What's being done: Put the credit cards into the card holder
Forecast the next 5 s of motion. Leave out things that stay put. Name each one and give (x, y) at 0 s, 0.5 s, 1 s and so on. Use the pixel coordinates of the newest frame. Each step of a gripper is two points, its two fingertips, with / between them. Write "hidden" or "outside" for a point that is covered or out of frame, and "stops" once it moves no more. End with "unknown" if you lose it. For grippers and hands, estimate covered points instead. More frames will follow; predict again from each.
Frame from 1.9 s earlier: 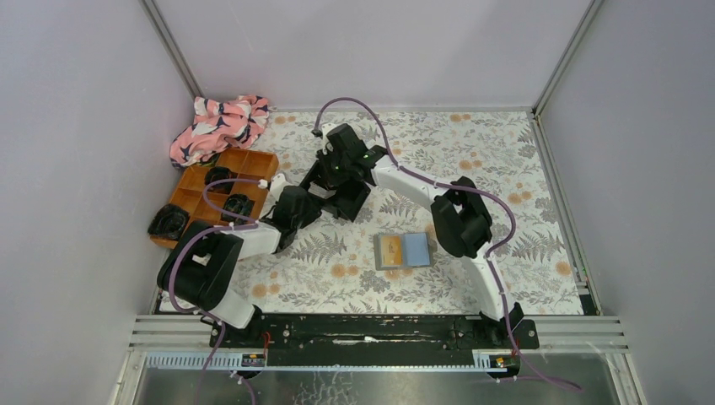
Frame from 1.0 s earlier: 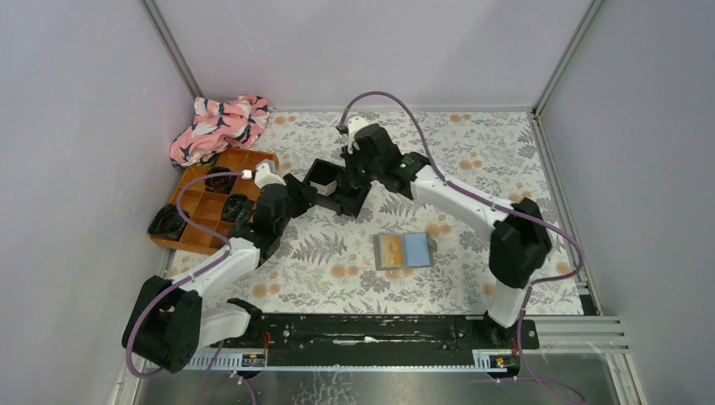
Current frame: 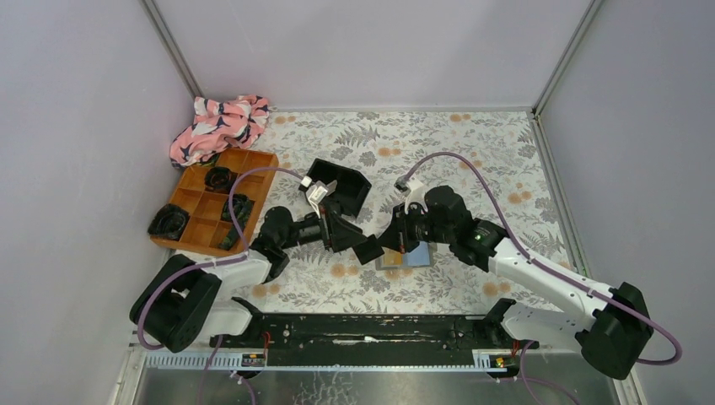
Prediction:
black credit card: (369, 249) (373, 249) (372, 253) (376, 253) (394, 256) (397, 246) stops
robot's left gripper: (364, 230)/(368, 236) (370, 242)/(371, 247) (373, 246)/(373, 246) (377, 245)/(377, 245) (395, 250)/(395, 250) (397, 239)/(397, 239) stops
robot's right gripper: (377, 241)/(377, 241) (382, 239)/(382, 239) (381, 240)/(381, 240) (384, 239)/(385, 239) (394, 222)/(400, 220) (408, 231)/(414, 230) (412, 235)/(417, 235) (415, 239)/(418, 239) (418, 241)/(420, 241) (420, 241)/(422, 241) (424, 243)/(426, 243)

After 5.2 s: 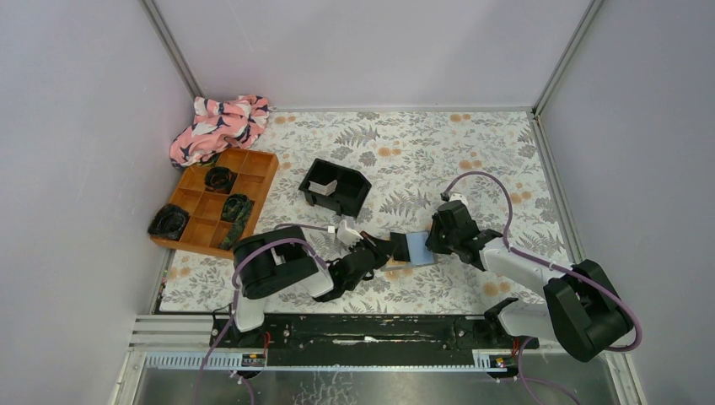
black credit card: (399, 247) (400, 247) (402, 248) (404, 248) (408, 249) stops
robot's left gripper: (395, 241)/(395, 241) (396, 242)/(396, 242) (398, 244)/(398, 244) (401, 244)/(401, 244) (403, 243)/(403, 243) (409, 246)/(411, 245) (400, 250)/(411, 246) (399, 250)/(407, 248) (400, 250)/(407, 248) (404, 248)/(412, 246) (378, 248)/(388, 245)

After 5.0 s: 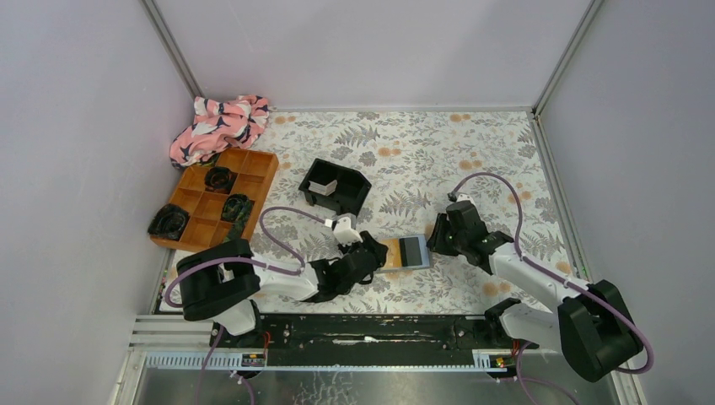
grey folding card holder: (402, 253) (402, 253) (402, 253) (403, 252) (404, 250) (405, 248) (408, 246) (397, 250) (383, 254) stops
robot's left gripper: (377, 249)/(386, 247) (370, 254)/(381, 252) (370, 257)/(382, 254) (375, 255)/(386, 252) (377, 254)/(388, 251) (386, 244)/(396, 242) (405, 242)/(415, 240) (394, 250)/(403, 248) (380, 253)/(389, 249) stops
robot's right gripper: (428, 243)/(435, 244) (434, 245)/(443, 247) (436, 248)/(445, 250) (434, 248)/(441, 249) (431, 244)/(437, 245) (431, 243)/(437, 244) (426, 243)/(432, 244) (407, 247)/(412, 247) (397, 250)/(402, 250) (397, 250)/(403, 251) (403, 251)/(411, 251)

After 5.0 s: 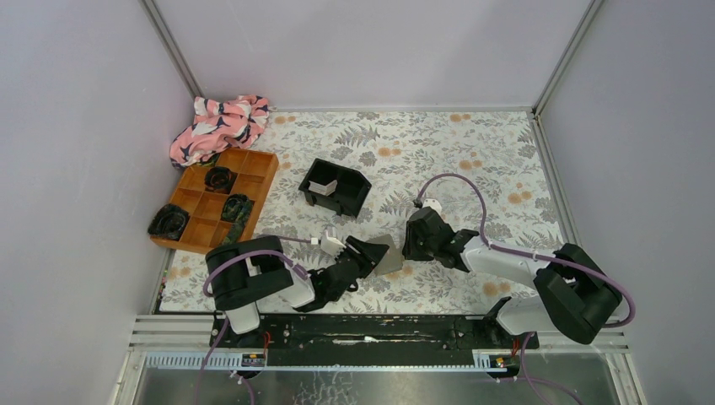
robot's right gripper: (403, 251)/(411, 251) (405, 250)/(412, 249) (403, 246)/(410, 245) (402, 244)/(408, 243) (400, 240)/(406, 240) (398, 241)/(404, 241) (395, 239)/(401, 239) stops

